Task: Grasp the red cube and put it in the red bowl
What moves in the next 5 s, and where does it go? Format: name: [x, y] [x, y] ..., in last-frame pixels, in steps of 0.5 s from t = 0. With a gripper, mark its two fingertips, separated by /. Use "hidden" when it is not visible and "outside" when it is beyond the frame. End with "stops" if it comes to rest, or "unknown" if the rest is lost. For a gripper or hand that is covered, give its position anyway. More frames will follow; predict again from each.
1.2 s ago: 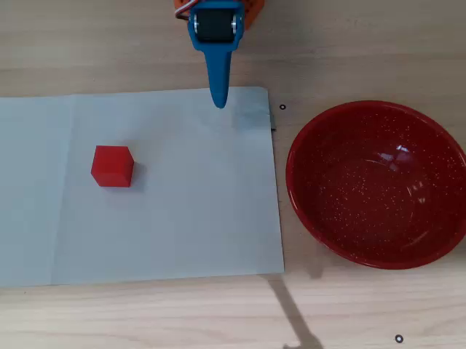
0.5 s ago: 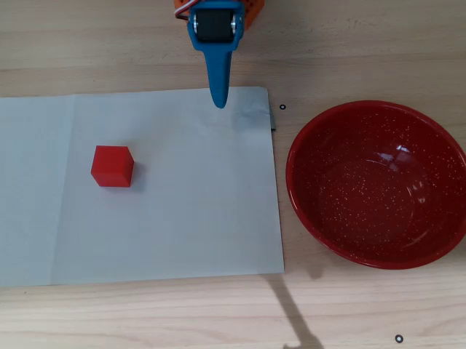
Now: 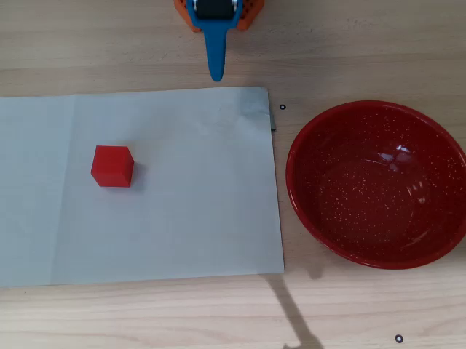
blue robot gripper: [217, 81]/[217, 76] [193, 42]/[194, 38] [150, 63]/[154, 56] [114, 96]/[119, 77] [108, 167]/[115, 104] [109, 202]/[114, 123] [112, 217]/[114, 135] [114, 225]/[114, 143] [116, 222]/[114, 148] [117, 203]/[114, 150] [116, 184]/[114, 144]

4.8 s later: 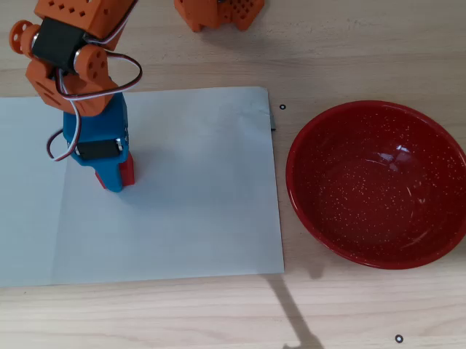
red cube: [114, 167] [112, 148] [145, 131] [286, 104] [388, 72] [368, 166] [360, 204] stops
blue robot gripper: [116, 191]/[114, 151] [116, 174]/[114, 133] [149, 161]/[145, 115] [296, 136]/[277, 96] [403, 104]/[373, 68] [388, 101]/[368, 80] [334, 70]/[326, 63] [259, 42]/[258, 38] [239, 85]/[238, 79] [231, 109]/[231, 102] [228, 108]/[228, 101]

